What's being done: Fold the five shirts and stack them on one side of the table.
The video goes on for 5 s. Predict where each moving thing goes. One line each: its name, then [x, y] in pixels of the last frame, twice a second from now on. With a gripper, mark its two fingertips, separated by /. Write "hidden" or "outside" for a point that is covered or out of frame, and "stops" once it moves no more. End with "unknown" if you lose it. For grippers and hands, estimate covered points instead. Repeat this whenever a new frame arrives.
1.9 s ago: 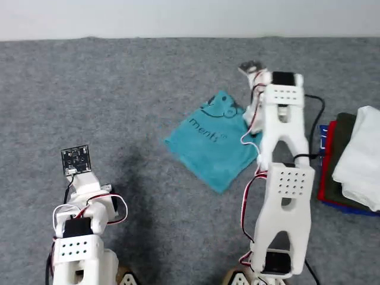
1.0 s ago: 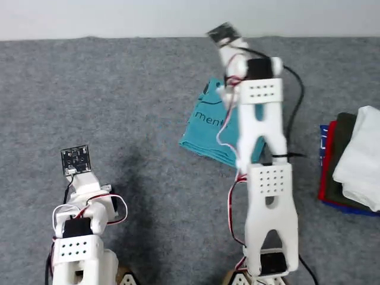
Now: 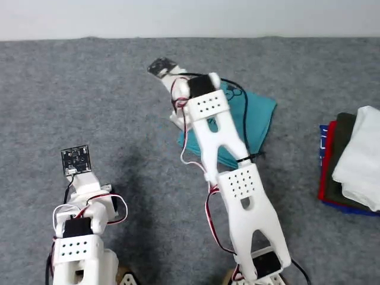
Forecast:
folded teal printed shirt: [229, 123] [229, 123] [229, 123] [229, 123] [229, 123] [243, 124] [266, 125] [318, 107] [365, 119] [364, 150] [367, 152]
right gripper: [197, 122]/[201, 119] [221, 120]/[227, 118] [235, 118]/[247, 119] [240, 116]/[256, 119] [246, 120]/[253, 122] [259, 118]/[263, 120] [277, 113]/[282, 114] [322, 102]/[327, 103] [368, 116]/[373, 117] [379, 145]/[379, 147] [379, 150]/[379, 151]

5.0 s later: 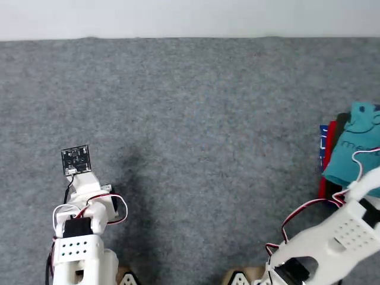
folded teal printed shirt: [367, 152] [366, 153] [366, 155] [366, 156] [367, 155] [364, 156] stops
right gripper: [379, 150]/[379, 151] [379, 155]/[379, 159] [379, 161]/[379, 166] [379, 151]/[379, 157] [379, 148]/[379, 154] [370, 145]/[374, 149] [360, 142]/[368, 146] [360, 137]/[369, 140] [344, 135]/[352, 138] [312, 141]/[319, 141] [304, 161]/[311, 161]

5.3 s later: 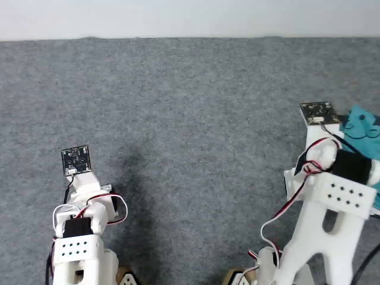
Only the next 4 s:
right gripper: [298, 174]/[305, 173] [293, 186]/[299, 185] [287, 197]/[293, 197] [282, 205]/[287, 205] [278, 209]/[283, 208] [275, 211]/[280, 211] stops

